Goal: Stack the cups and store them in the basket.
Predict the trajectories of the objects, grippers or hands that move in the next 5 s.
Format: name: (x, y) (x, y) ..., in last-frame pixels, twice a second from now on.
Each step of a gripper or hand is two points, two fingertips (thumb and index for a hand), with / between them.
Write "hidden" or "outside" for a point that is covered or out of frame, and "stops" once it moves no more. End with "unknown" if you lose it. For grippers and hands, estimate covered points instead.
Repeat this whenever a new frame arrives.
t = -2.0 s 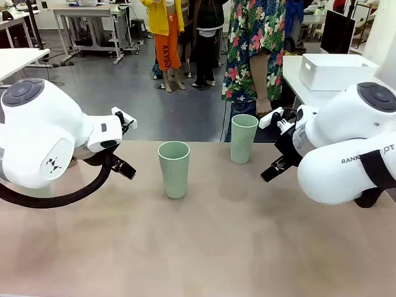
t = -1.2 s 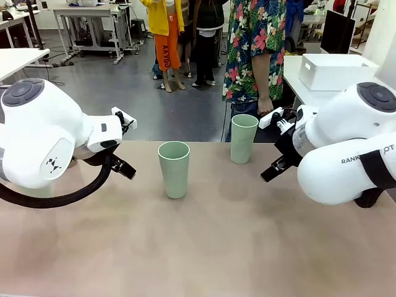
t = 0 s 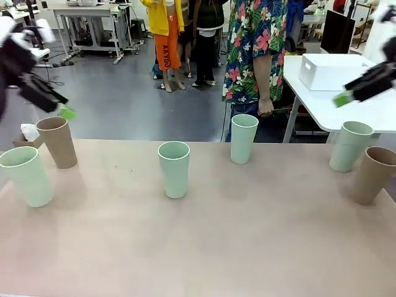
hand on the left: (272, 112)/(267, 114) (272, 112)/(267, 114) (272, 112)/(267, 114) (272, 111)/(267, 113) (272, 111)/(267, 113) (269, 110)/(264, 112) (249, 113)/(244, 112) (215, 123)/(210, 123) (181, 134)/(175, 133) (172, 134)/(167, 133) (168, 137)/(163, 136)
robot's left gripper: (78, 118)/(72, 104) (4, 123)/(13, 104) outside outside stops
robot's right gripper: (339, 93)/(327, 104) outside outside outside outside stops

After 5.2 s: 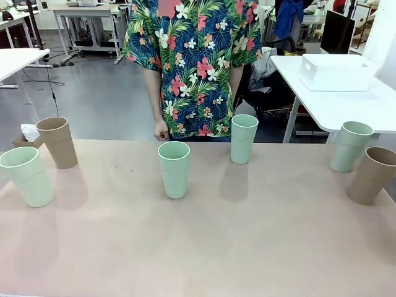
hand on the left: (168, 139)/(163, 137) (166, 137)/(161, 135) (171, 134)/(166, 133) (174, 135)/(169, 133) (175, 135)/(170, 134) stops
robot's left gripper: outside outside outside outside outside outside outside outside outside outside outside/(11, 166)
robot's right gripper: outside outside outside outside outside outside outside outside outside (388, 173)/outside (384, 169)/outside

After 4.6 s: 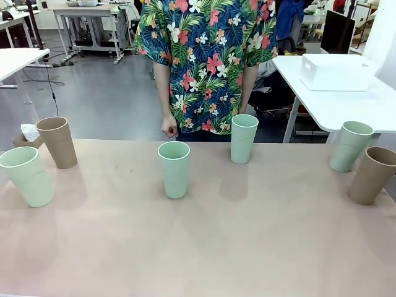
robot's left gripper: outside outside/(12, 165) outside/(12, 165) outside/(12, 165) outside/(10, 161) outside/(8, 157) outside/(14, 162) outside/(15, 163) (3, 187)/(22, 168) (10, 187)/(28, 168) (12, 185)/(30, 166)
robot's right gripper: (387, 172)/outside (384, 170)/outside (384, 170)/outside (384, 170)/outside (384, 168)/outside (383, 159)/(395, 176) (378, 166)/(392, 183) (379, 166)/(392, 183) (377, 167)/(389, 185) (373, 169)/(385, 187) (372, 170)/(384, 188)

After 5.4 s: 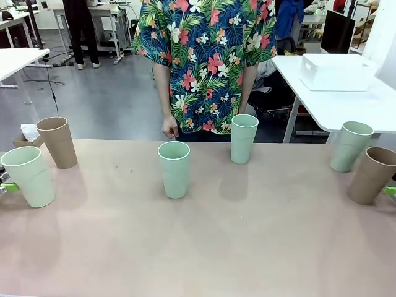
robot's left gripper: (18, 188)/(35, 168) (21, 190)/(39, 170) (26, 192)/(44, 172) (31, 193)/(48, 173) (34, 195)/(51, 175) (36, 196)/(53, 176) (36, 195)/(53, 176) (40, 194)/(54, 177) (44, 191)/(53, 180) (39, 193)/(54, 176) (39, 190)/(55, 173)
robot's right gripper: (371, 171)/(383, 189) (370, 172)/(382, 190) (365, 172)/(378, 190) (360, 171)/(371, 189) (357, 172)/(368, 190) (355, 172)/(366, 189) (354, 172)/(365, 188) (352, 173)/(362, 187) stops

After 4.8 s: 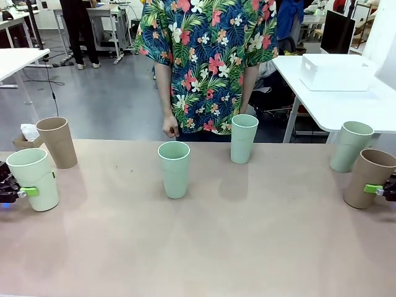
light green cup: (34, 179) (36, 163) (38, 158) (45, 166) (51, 171) (62, 170) (68, 171) (73, 173) (80, 174) (83, 174) (84, 175)
brown cup: (369, 178) (371, 168) (357, 164) (341, 153) (332, 161) (340, 165) (343, 165) (343, 165) (334, 169) (330, 173) (330, 173)
robot's left gripper: (39, 193)/(54, 176) (43, 178)/(57, 160) (44, 172)/(60, 151) (55, 185)/(70, 163) (61, 189)/(75, 167) (72, 189)/(85, 166) (77, 191)/(91, 168) (80, 192)/(95, 169) (90, 194)/(104, 171) (91, 192)/(104, 170) (92, 195)/(106, 173)
robot's right gripper: (352, 173)/(363, 187) (353, 162)/(362, 178) (339, 158)/(346, 176) (323, 148)/(326, 164) (315, 156)/(319, 170) (322, 159)/(326, 173) (326, 160)/(329, 174) (325, 159)/(328, 174) (318, 162)/(321, 179) (311, 169)/(316, 187) (313, 166)/(317, 184)

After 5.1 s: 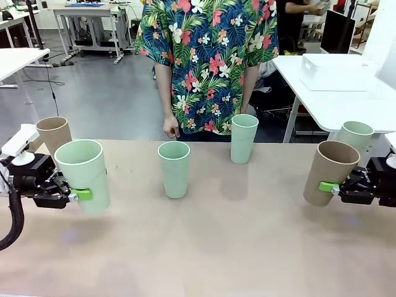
light green cup: (174, 170) (174, 170) (174, 170) (174, 170) (174, 170) (174, 170) (164, 134) (81, 73) (74, 131) (78, 156) (78, 156)
light green cup: (351, 147) (351, 147) (351, 147) (351, 147) (351, 147) (351, 147) (357, 113) (358, 82) (346, 133) (338, 156) (338, 156)
hand on the left: (179, 136)/(173, 134) (179, 136)/(173, 134) (179, 136)/(174, 134) (183, 135)/(169, 137) (191, 133)/(156, 144) (192, 144)/(159, 158) (175, 105)/(141, 116) (103, 38)/(48, 41) (100, 107)/(38, 99) (102, 134)/(42, 135) (114, 110)/(97, 102)
hand on the right: outside outside outside outside (327, 123)/(379, 120) (332, 133)/(378, 131) (344, 95)/(385, 86) (335, 60)/(391, 50) (325, 114)/(383, 116) (317, 138)/(373, 144) (272, 110)/(288, 121)

